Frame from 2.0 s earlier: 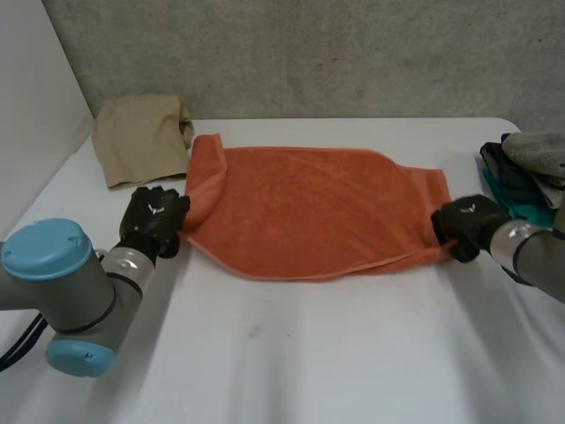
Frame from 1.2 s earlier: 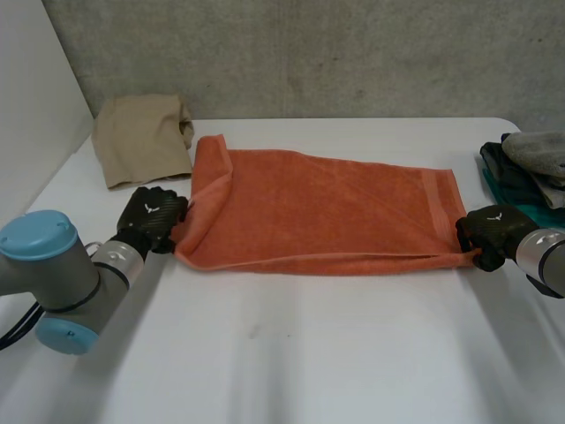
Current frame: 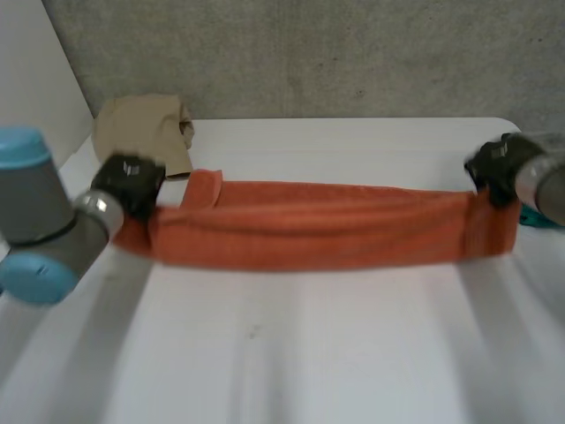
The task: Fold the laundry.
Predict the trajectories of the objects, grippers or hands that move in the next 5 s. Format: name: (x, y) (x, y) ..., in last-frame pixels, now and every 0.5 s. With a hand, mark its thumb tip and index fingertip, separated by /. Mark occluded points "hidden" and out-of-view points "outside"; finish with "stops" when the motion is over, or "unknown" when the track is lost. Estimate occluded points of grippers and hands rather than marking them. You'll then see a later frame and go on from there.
orange towel: (318, 225) (293, 168) (305, 243) (319, 273) (325, 284) (325, 284) (339, 287) (335, 290) (334, 291) (330, 296) (328, 269)
left robot hand: (147, 214)/(160, 184) (143, 187)/(153, 153) (132, 315)/(150, 281) (161, 253)/(180, 214) (170, 278)/(188, 231) (166, 361)/(181, 303) (146, 339)/(157, 287) (151, 352)/(165, 300) (154, 362)/(170, 312) (116, 336)/(135, 287) (166, 236)/(180, 204)
right robot hand: (494, 200)/(476, 183) (465, 167)/(454, 149) (497, 272)/(476, 254) (520, 264)/(498, 234) (524, 267)/(501, 234) (513, 279)/(490, 247) (513, 284)/(488, 251) (511, 293)/(480, 256) (510, 295)/(480, 257) (546, 316)/(503, 280) (500, 241)/(480, 210)

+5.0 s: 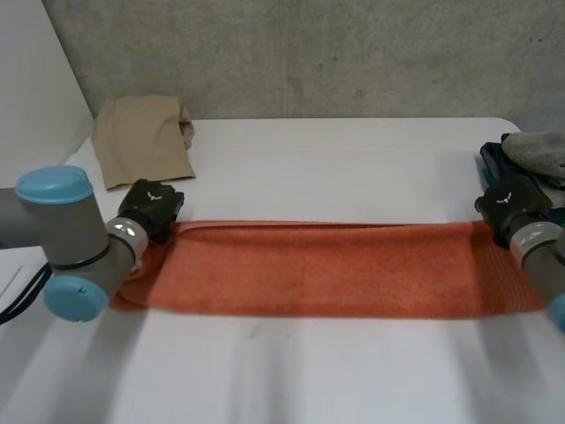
left robot hand: (166, 236)/(180, 204) (152, 263)/(173, 197) (132, 200)/(143, 130) (151, 232)/(169, 156) (155, 242)/(175, 160) (192, 253)/(216, 171) (288, 285)/(321, 208) (252, 299)/(280, 238) (239, 311)/(266, 262) (215, 296)/(240, 236) (198, 297)/(226, 216)
right robot hand: (500, 241)/(480, 210) (506, 284)/(471, 217) (517, 297)/(479, 222) (530, 308)/(498, 243) (407, 270)/(381, 232) (346, 258)/(320, 222) (428, 307)/(395, 229) (430, 326)/(396, 246) (433, 325)/(399, 244) (434, 320)/(407, 256) (399, 293)/(379, 256)

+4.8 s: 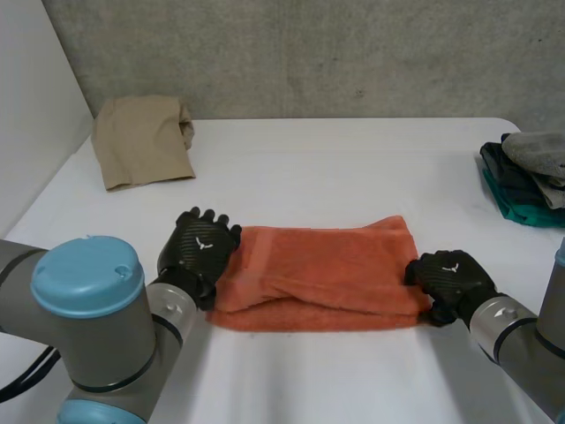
orange towel: (322, 279) (324, 276) (312, 284) (302, 292) (300, 291) (298, 289) (293, 273) (430, 123) (533, 112) (546, 151) (546, 151)
left robot hand: (208, 306)/(237, 229) (183, 283)/(208, 196) (243, 304)/(257, 215) (293, 336)/(293, 251) (312, 297)/(344, 206) (326, 255)/(389, 156) (324, 257)/(388, 159) (326, 191)/(388, 69) (333, 195)/(391, 79) (286, 206)/(332, 112) (208, 189)/(236, 112)
right robot hand: (427, 318)/(409, 279) (353, 253)/(328, 217) (342, 279)/(311, 222) (346, 307)/(310, 238) (355, 329)/(312, 259) (351, 340)/(305, 269) (337, 304)/(302, 255) outside outside outside outside

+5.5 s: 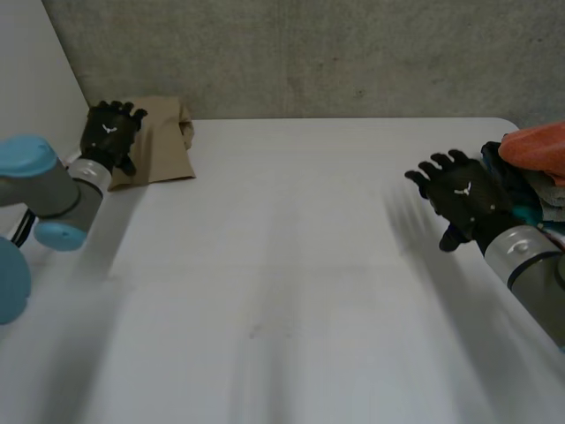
khaki shorts: (143, 141) (143, 141) (143, 141) (140, 143) (152, 154) (147, 169) (196, 180) (273, 224) (311, 283) (278, 229) (253, 194)
left robot hand: (132, 172)/(144, 112) (134, 180)/(150, 132) (136, 185)/(157, 140) (135, 181)/(152, 150) (194, 81)/(217, 40) (164, 161)/(189, 109) (210, 183)/(234, 131) (268, 192)/(293, 131) (249, 241)/(277, 174) (267, 206)/(292, 157) (324, 161)/(360, 93)
right robot hand: (445, 246)/(408, 174) (463, 271)/(429, 198) (462, 271)/(428, 199) (459, 276)/(425, 205) (463, 274)/(429, 201) (464, 273)/(429, 199) (467, 266)/(433, 189) (472, 259)/(438, 180) (471, 258)/(437, 177) (467, 236)/(437, 151) (460, 224)/(429, 137)

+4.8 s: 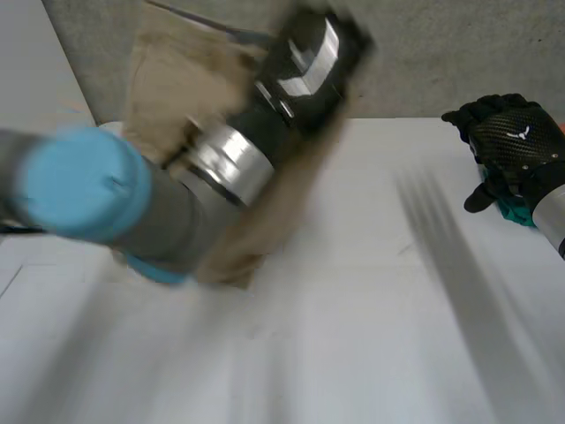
khaki shorts: (225, 146) (296, 267) (296, 265) (302, 223) (301, 216) (300, 210) (309, 218) (319, 225) (327, 106) (296, 119) (313, 226)
left robot hand: (334, 110)/(364, 53) (310, 236)/(354, 154) (228, 355)/(248, 296) (210, 212)/(222, 168) (220, 148)/(231, 108) (230, 84)/(239, 49) (208, 119)/(217, 88) (186, 154)/(194, 127) (172, 4)/(183, 0) (192, 119)/(200, 87) (217, 299)/(239, 265)
right robot hand: (469, 207)/(444, 117) (448, 249)/(405, 165) (432, 334)/(377, 282) (450, 196)/(423, 175) (431, 176)/(406, 128) (411, 156)/(389, 80) (425, 157)/(398, 102) (438, 159)/(407, 123) (443, 3)/(422, 0) (400, 119)/(388, 93) (406, 267)/(381, 244)

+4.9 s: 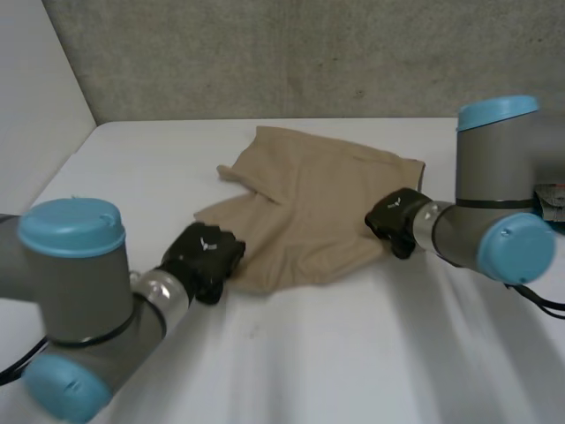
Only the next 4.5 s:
khaki shorts: (311, 208) (322, 296) (335, 238) (352, 242) (368, 245) (362, 251) (351, 258) (340, 265) (329, 255) (397, 146)
left robot hand: (218, 291)/(238, 256) (212, 331)/(242, 299) (252, 179)/(274, 110) (253, 197)/(277, 116) (254, 215)/(280, 122) (270, 216)/(302, 120) (289, 213)/(328, 116) (309, 211)/(354, 113) (327, 238)/(399, 136) (346, 200)/(438, 68)
right robot hand: (395, 251)/(373, 229) (446, 334)/(415, 306) (416, 204)/(392, 140) (411, 212)/(387, 160) (407, 219)/(382, 179) (403, 233)/(371, 185) (398, 249)/(359, 188) (394, 265)/(347, 190) (375, 274)/(342, 220) (438, 156)/(421, 118)

